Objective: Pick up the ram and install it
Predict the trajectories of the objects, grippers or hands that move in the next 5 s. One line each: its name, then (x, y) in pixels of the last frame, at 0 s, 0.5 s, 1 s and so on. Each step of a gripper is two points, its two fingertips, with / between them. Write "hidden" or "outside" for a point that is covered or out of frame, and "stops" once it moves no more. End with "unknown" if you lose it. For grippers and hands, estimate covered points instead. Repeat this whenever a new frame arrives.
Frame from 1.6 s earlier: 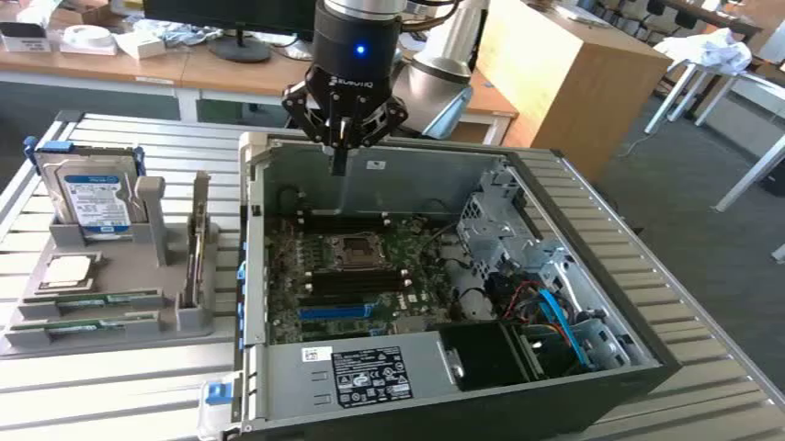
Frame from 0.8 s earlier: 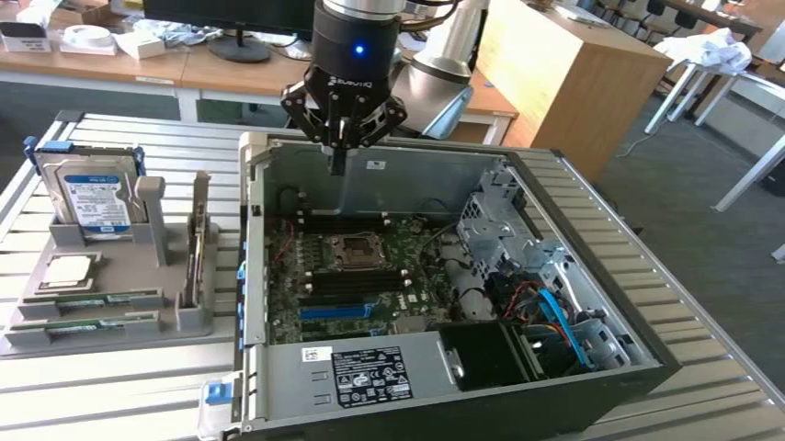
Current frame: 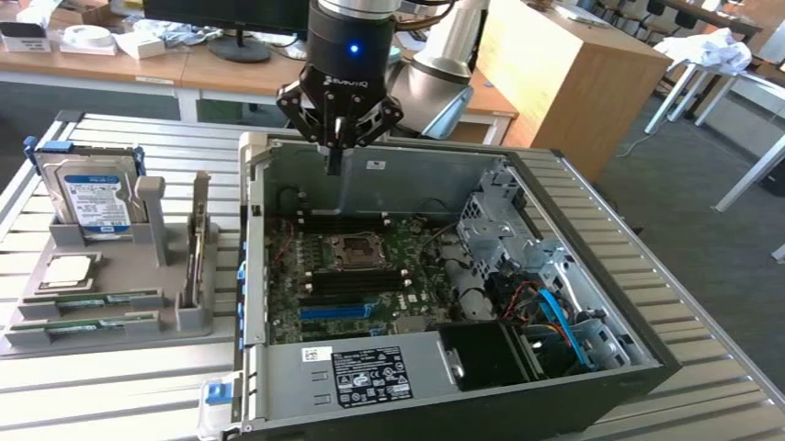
gripper: (332, 171)/(332, 171) (327, 171)/(327, 171) (322, 171)/(322, 171) (317, 171)/(317, 171) (311, 171)/(310, 171) (303, 171)/(303, 171) (296, 171)/(296, 171) (293, 171)/(292, 171) (289, 171)/(289, 171) (282, 171)/(282, 171) (274, 172)/(274, 172)

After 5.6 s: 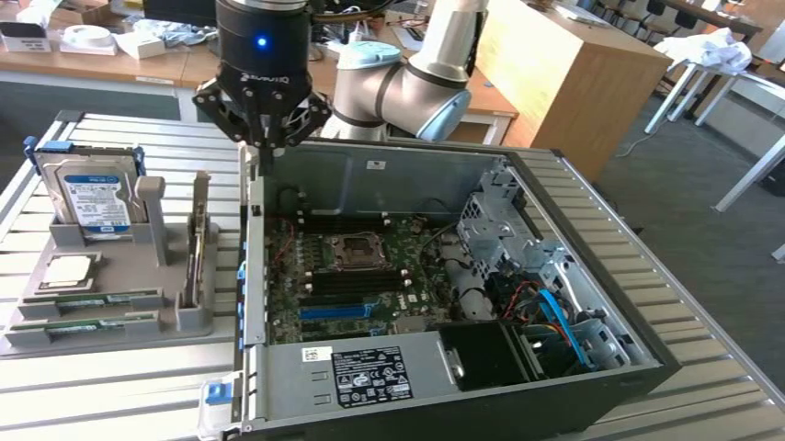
gripper: (265, 172)/(265, 172) (258, 172)/(258, 172) (249, 173)/(249, 173) (241, 173)/(240, 173) (232, 174)/(232, 173) (223, 174)/(223, 174) (214, 174)/(214, 174) (206, 175)/(206, 175) (197, 175)/(197, 175) (188, 176)/(188, 176) (180, 176)/(179, 176)

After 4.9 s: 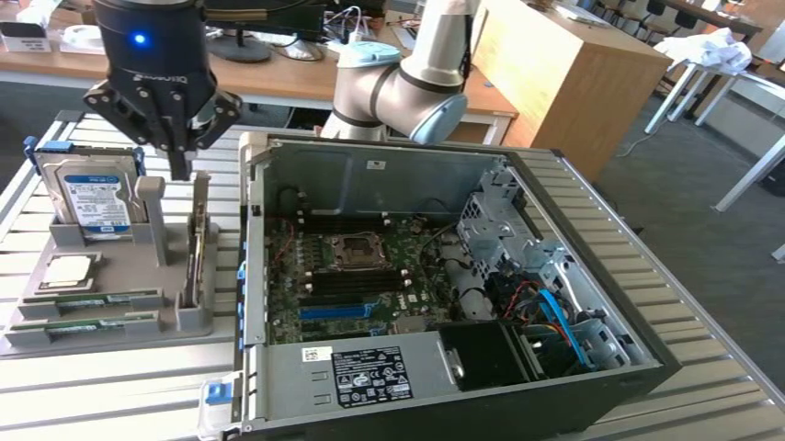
gripper: (181, 176)/(181, 176) (172, 177)/(172, 177) (165, 177)/(164, 177) (158, 177)/(158, 177) (151, 178)/(151, 178) (144, 178)/(143, 178) (135, 179)/(135, 179) (127, 179)/(127, 179) (119, 180)/(119, 180) (112, 180)/(112, 180) (105, 181)/(105, 181)

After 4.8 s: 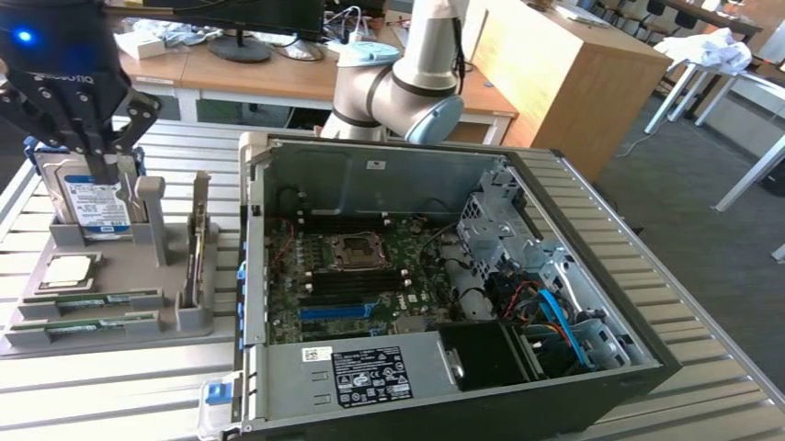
gripper: (108, 180)/(108, 180) (102, 181)/(101, 181) (98, 181)/(98, 181) (94, 182)/(94, 182) (87, 182)/(86, 182) (79, 183)/(79, 183) stops

